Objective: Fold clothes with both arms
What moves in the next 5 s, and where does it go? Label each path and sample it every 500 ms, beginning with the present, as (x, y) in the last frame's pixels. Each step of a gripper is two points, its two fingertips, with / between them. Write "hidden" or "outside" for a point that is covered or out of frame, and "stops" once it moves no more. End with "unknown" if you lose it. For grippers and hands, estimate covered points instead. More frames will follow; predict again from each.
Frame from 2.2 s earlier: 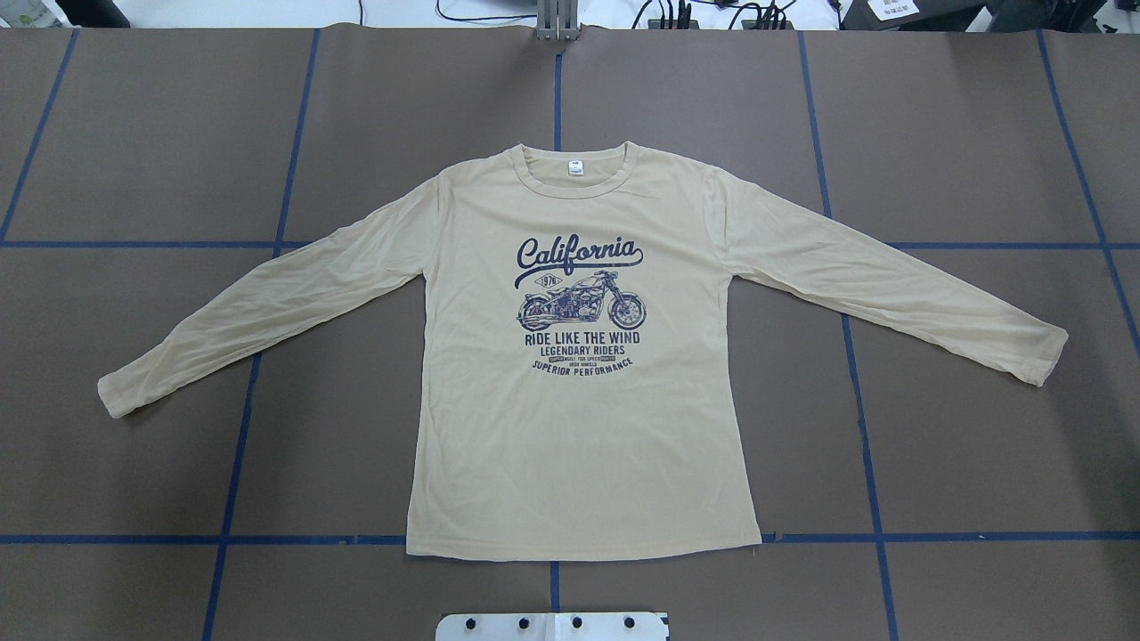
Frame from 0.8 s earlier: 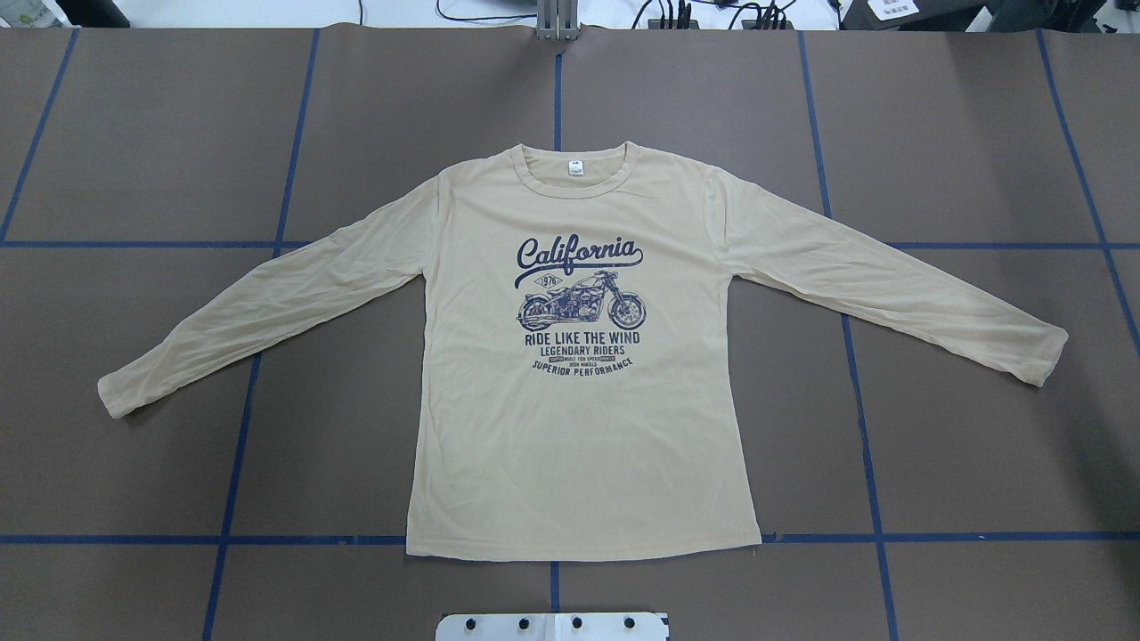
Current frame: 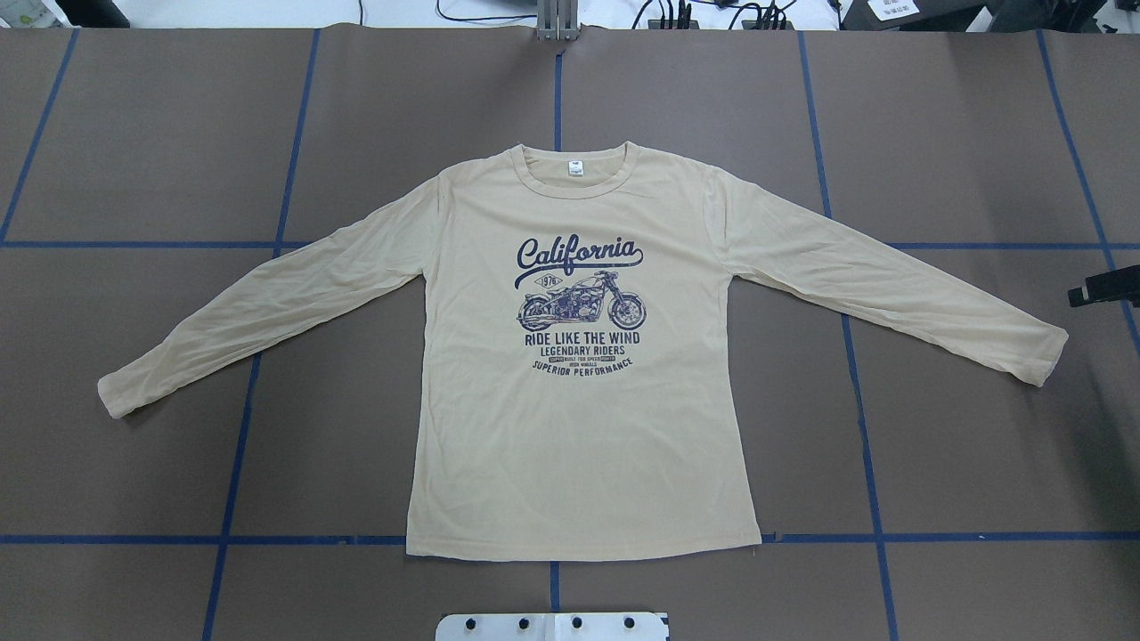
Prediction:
robot's right gripper: (1071, 299)/(1129, 300) (1031, 311)/(1087, 313) (1036, 318)/(1083, 318) (1036, 324)/(1076, 325) (1033, 330)/(1066, 330) (1041, 333)/(1059, 333) (1046, 338)/(1066, 339) (1051, 341)/(1069, 342) (1060, 343)/(1062, 343) (1037, 324)/(1037, 324) (981, 255)/(981, 255)

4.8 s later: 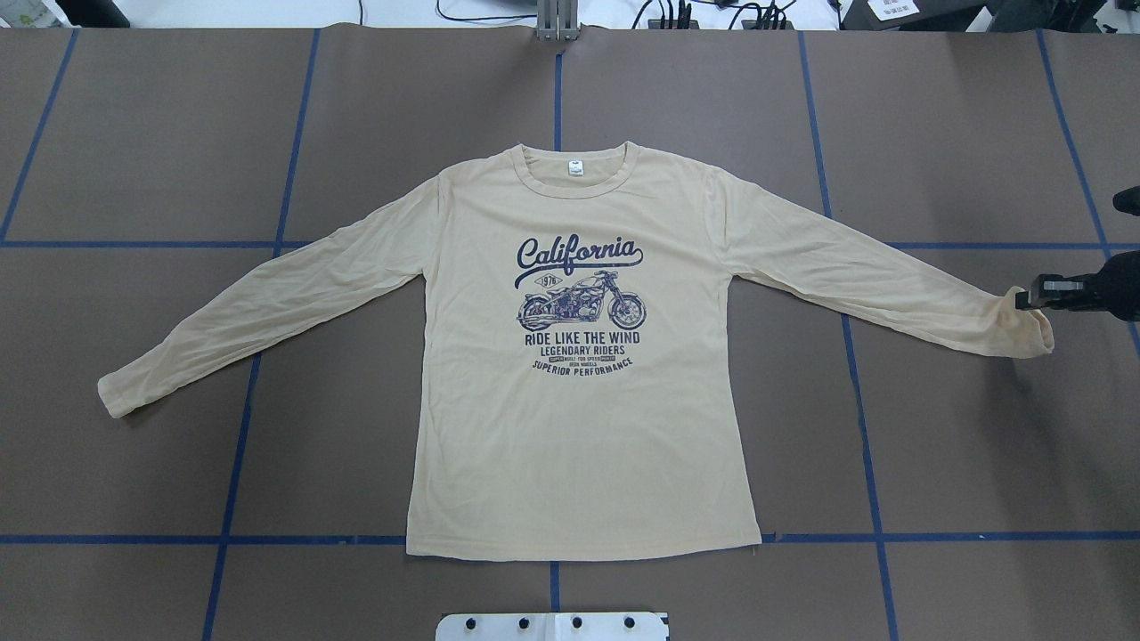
cream long-sleeve printed shirt: (577, 340) (566, 340) (555, 340) (546, 340) stops
robot's left gripper: outside outside outside outside outside outside outside outside/(13, 207) (69, 250)/(118, 287) (73, 310)/(124, 348) (78, 350)/(127, 389)
robot's right gripper: (1015, 298)/(1015, 298) (911, 205)/(911, 205) (718, 152)/(718, 152) (545, 87)/(545, 87) (447, 108)/(447, 108) (368, 101)/(419, 126) (403, 107)/(471, 139) (544, 137)/(615, 160) (734, 181)/(809, 190) (878, 210)/(952, 208) (955, 238)/(1027, 233)

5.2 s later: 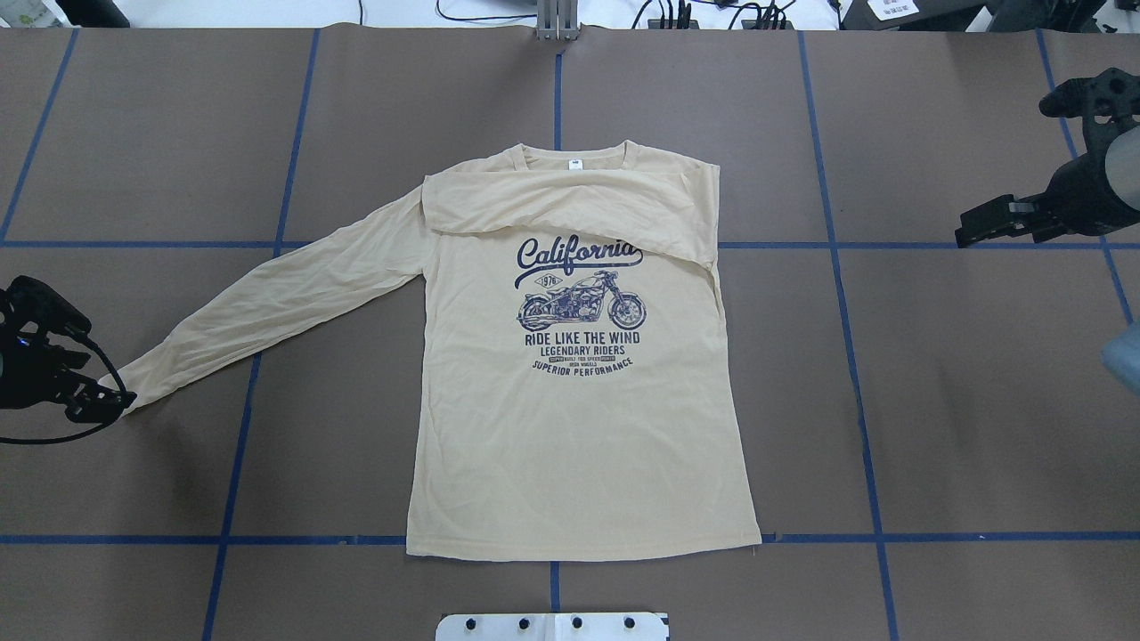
cream long-sleeve printed shirt: (541, 347) (541, 347) (541, 347) (541, 347) (542, 347) (546, 347) (553, 348) (561, 349) (572, 351) stops
robot's left gripper: (85, 361)/(131, 399) (100, 377)/(135, 408) (105, 383)/(133, 408) (111, 388)/(131, 406) (123, 395)/(125, 396) (145, 387)/(146, 389) (250, 322)/(252, 323) (370, 248)/(371, 249) (500, 166)/(502, 167) (640, 168)/(644, 169) (670, 202)/(717, 207)

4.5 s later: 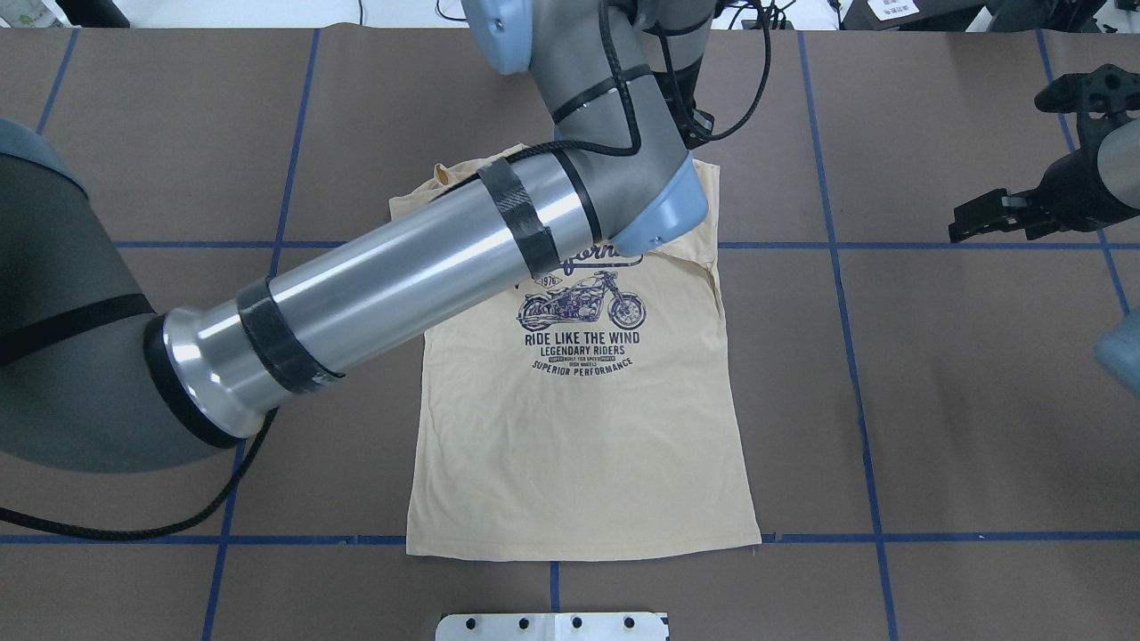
robot's left gripper: (639, 167)/(642, 167) (671, 202)/(716, 208) (618, 209)/(690, 223) (473, 266)/(539, 291) (349, 333)/(414, 361) (340, 447)/(407, 462) (368, 534)/(433, 537) (410, 552)/(437, 552) (411, 549)/(437, 550) (407, 543)/(430, 543) (406, 542)/(425, 543)
robot's right gripper: (953, 235)/(1024, 232) (952, 234)/(1023, 231) (919, 229)/(990, 234) (820, 277)/(891, 291) (740, 381)/(812, 398) (711, 446)/(783, 461) stops

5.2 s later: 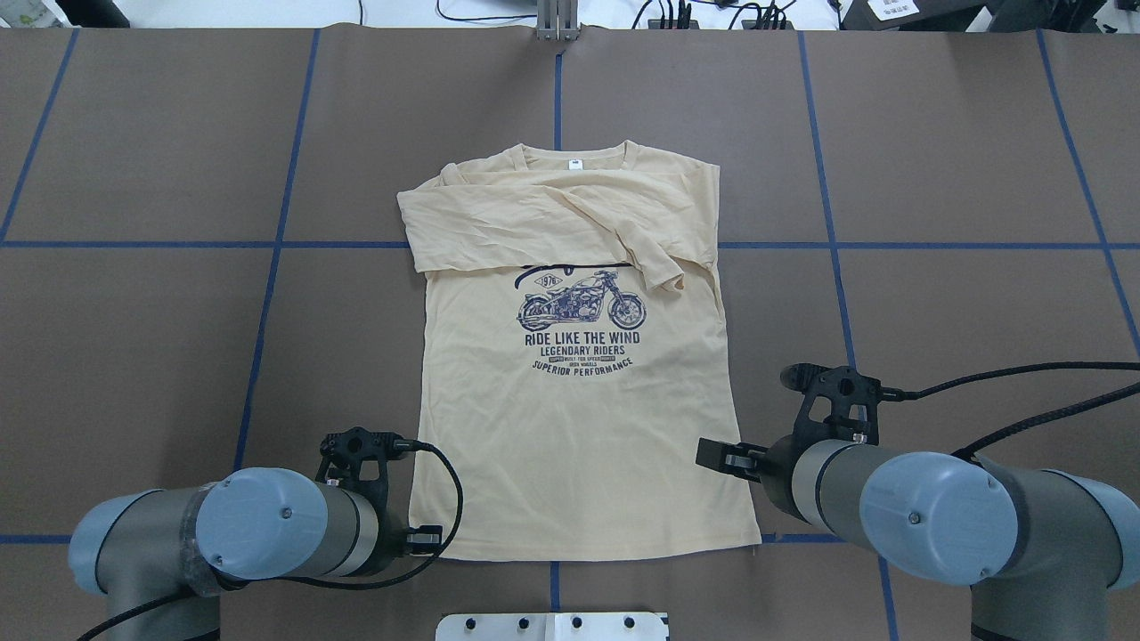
cream long-sleeve printed shirt: (575, 356) (575, 356) (575, 356) (575, 356) (575, 356) (575, 356) (575, 356) (575, 356) (577, 367) (583, 426) (586, 453)
robot's left gripper: (411, 543)/(420, 543) (418, 543)/(419, 543) (423, 545)/(423, 545) (427, 547)/(428, 547) (427, 548)/(428, 548) (427, 548)/(428, 548) (427, 548)/(428, 548) (428, 548)/(429, 548) (433, 551)/(434, 551) (410, 632)/(411, 632) (402, 592)/(403, 592)
robot's right gripper: (710, 451)/(782, 465) (708, 468)/(779, 481) (713, 493)/(778, 504) (726, 498)/(767, 504) (734, 511)/(771, 517) (740, 524)/(769, 528) (740, 531)/(767, 535) (748, 530)/(748, 530) (749, 523)/(749, 523) (798, 600)/(798, 600) (793, 555)/(793, 555)

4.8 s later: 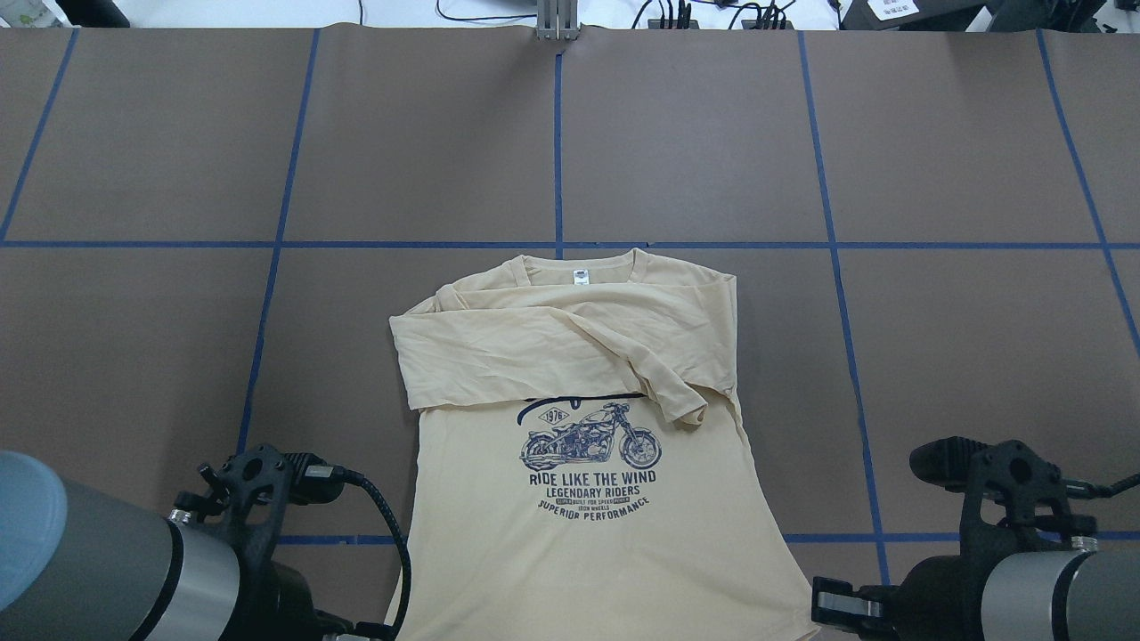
cream long-sleeve printed shirt: (588, 470) (583, 433) (579, 397) (575, 370) stops
robot's left gripper: outside (427, 493)/(429, 493) (408, 359)/(409, 359) (411, 310)/(412, 310) (420, 291)/(421, 291) (423, 286)/(424, 286) (396, 289)/(440, 288) (369, 371)/(432, 373) (392, 443)/(453, 446) (419, 456)/(442, 458) (424, 469)/(445, 471)
robot's right gripper: (817, 607)/(817, 607) (749, 463)/(749, 463) (758, 319)/(758, 319) (728, 260)/(728, 260) (722, 246)/(722, 246) (720, 247)/(721, 248) (706, 236)/(744, 251) (718, 238)/(780, 259) stops

